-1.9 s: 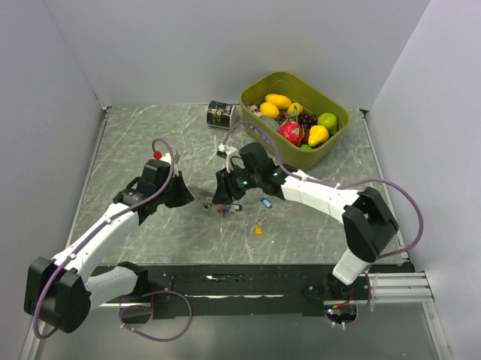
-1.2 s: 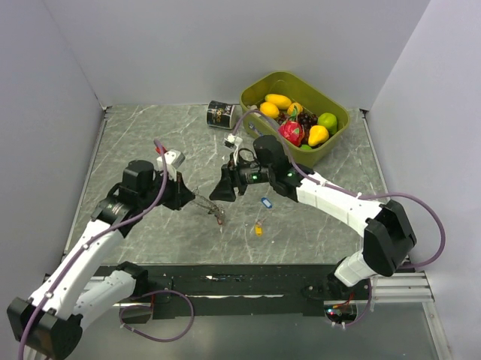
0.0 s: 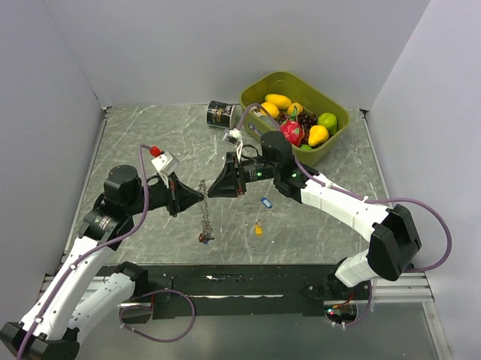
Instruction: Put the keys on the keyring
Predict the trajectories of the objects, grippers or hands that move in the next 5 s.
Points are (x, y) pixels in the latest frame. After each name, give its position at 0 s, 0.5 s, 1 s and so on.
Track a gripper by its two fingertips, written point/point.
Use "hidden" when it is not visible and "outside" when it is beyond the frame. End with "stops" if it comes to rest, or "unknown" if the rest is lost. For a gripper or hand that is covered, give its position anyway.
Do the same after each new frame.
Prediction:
large metal keyring with keys: (204, 211) (204, 210) (208, 208) (210, 210) (212, 210) stops
robot's left gripper: (203, 196)/(203, 196) (203, 197)/(203, 197) (201, 199)/(201, 199) (197, 196)/(201, 201) (195, 190)/(203, 201) (207, 201)/(207, 212) (211, 210)/(211, 216) (207, 200)/(208, 206) (207, 198)/(208, 204) (207, 199)/(206, 208) (204, 197)/(203, 207)

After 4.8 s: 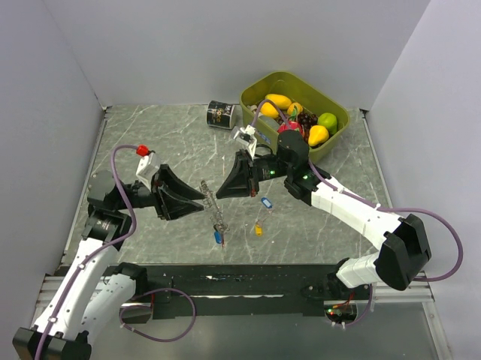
large metal keyring with keys: (213, 210) (214, 210) (215, 210) (214, 209) (214, 209) (212, 210) (212, 211) (213, 210) (211, 210) (207, 206) (201, 199)
robot's left gripper: (203, 196)/(203, 206) (204, 197)/(203, 208) (203, 195)/(202, 211) (207, 193)/(206, 210) (208, 190)/(208, 205) (211, 191)/(210, 204) (211, 193)/(211, 197) (210, 192)/(210, 192) (208, 193)/(208, 193) (207, 196)/(207, 196) (199, 188)/(199, 188)
robot's right gripper: (216, 195)/(216, 195) (216, 194)/(216, 194) (216, 194)/(216, 194) (215, 193)/(215, 193) (214, 192)/(214, 192) (214, 190)/(214, 190) (214, 191)/(214, 191) (213, 191)/(213, 191) (213, 193)/(212, 191) (211, 198)/(211, 196) (215, 200)/(215, 183)

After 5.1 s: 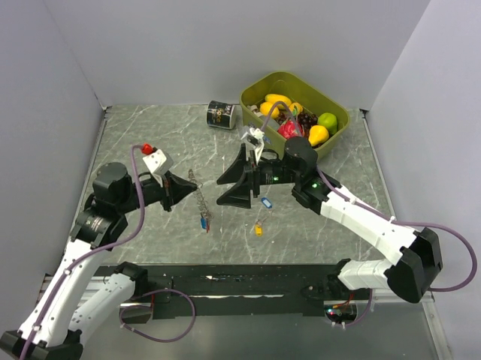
large metal keyring with keys: (200, 198) (197, 201) (203, 211) (203, 209) (205, 213) (207, 216) (206, 214) (204, 212) (204, 213) (206, 211) (207, 215)
key with yellow tag: (259, 229) (259, 229) (259, 229) (259, 229) (259, 229) (259, 229) (257, 227) (250, 217) (237, 207) (235, 215) (232, 216)
robot's left gripper: (197, 186)/(197, 186) (191, 188)/(191, 188) (199, 195)/(199, 195) (201, 198)/(201, 198) (201, 200)/(201, 200) (200, 201)/(200, 201) (200, 201)/(200, 201) (200, 201)/(200, 201) (200, 200)/(200, 200) (201, 199)/(201, 199) (204, 201)/(204, 201)
robot's right gripper: (216, 201)/(216, 182) (218, 202)/(221, 183) (221, 200)/(231, 184) (245, 204)/(267, 200) (253, 214)/(271, 214) (255, 220)/(259, 220) (256, 221)/(256, 221) (254, 213)/(254, 213) (238, 202)/(238, 202) (236, 207)/(236, 207) (233, 212)/(233, 212)

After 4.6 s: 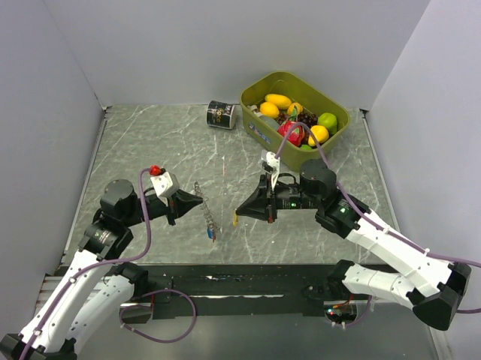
large metal keyring with keys: (206, 210) (207, 217) (212, 218) (212, 218) (211, 219) stops
key with yellow tag: (235, 218) (231, 216) (219, 210) (214, 214) stops
robot's right gripper: (236, 211)/(236, 211) (232, 211)/(232, 211) (219, 202)/(219, 202) (210, 209)/(210, 209) (212, 205)/(212, 205) (209, 207)/(209, 207) (208, 207)/(208, 207) (208, 206)/(208, 206) (208, 204)/(208, 204) (210, 203)/(210, 203) (212, 203)/(212, 203)

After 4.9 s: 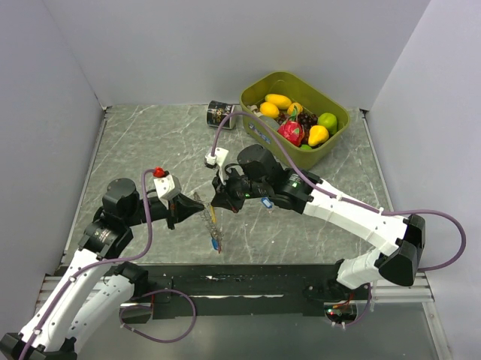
large metal keyring with keys: (208, 220) (205, 218) (207, 220) (209, 218) (210, 219) (212, 220) (214, 217) (217, 215) (218, 221) (218, 227) (222, 230)
key with yellow tag: (213, 214) (210, 211) (209, 212) (212, 213) (213, 214) (214, 214) (217, 213) (221, 211) (223, 215) (225, 220) (227, 222)
robot's left gripper: (204, 207)/(204, 207) (203, 206)/(203, 206) (204, 206)/(204, 206) (206, 205)/(206, 205) (207, 204)/(207, 204) (207, 203)/(207, 203) (207, 203)/(207, 203) (203, 196)/(206, 210) (210, 192)/(212, 205) (218, 208)/(217, 215) (221, 215)/(221, 217)
robot's right gripper: (212, 203)/(212, 203) (212, 205)/(213, 204) (218, 212)/(228, 186) (218, 215)/(218, 194) (213, 211)/(213, 199) (209, 206)/(209, 201) (209, 204)/(209, 204) (216, 203)/(216, 203) (220, 213)/(220, 213) stops

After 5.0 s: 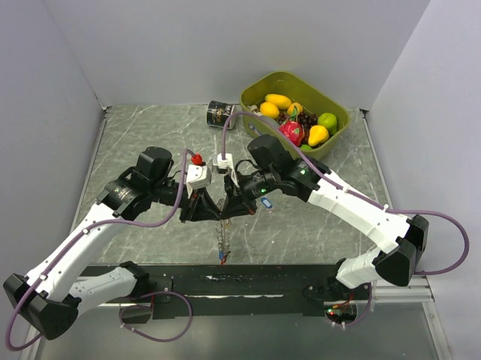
large metal keyring with keys: (222, 230) (220, 227) (221, 219) (220, 216) (220, 214) (217, 212) (217, 214) (219, 214) (217, 212) (217, 213) (219, 219)
key with yellow tag: (227, 222) (222, 216) (223, 209) (225, 203) (224, 202) (223, 202) (222, 204) (222, 205) (223, 205) (223, 206) (223, 213)
robot's left gripper: (221, 215)/(221, 217) (221, 211)/(221, 211) (219, 206)/(219, 206) (217, 197)/(217, 197) (217, 197)/(217, 197) (216, 198)/(216, 198) (215, 198)/(215, 198) (215, 196)/(215, 196) (215, 196)/(215, 196) (215, 198)/(215, 198) (217, 202)/(217, 202)
robot's right gripper: (221, 216)/(221, 216) (222, 218)/(222, 211) (233, 201)/(235, 182) (220, 195)/(224, 185) (224, 191)/(225, 191) (223, 193)/(223, 193) (223, 196)/(223, 196) (222, 200)/(222, 200) (226, 202)/(226, 202) (230, 211)/(231, 191) (219, 208)/(219, 197)

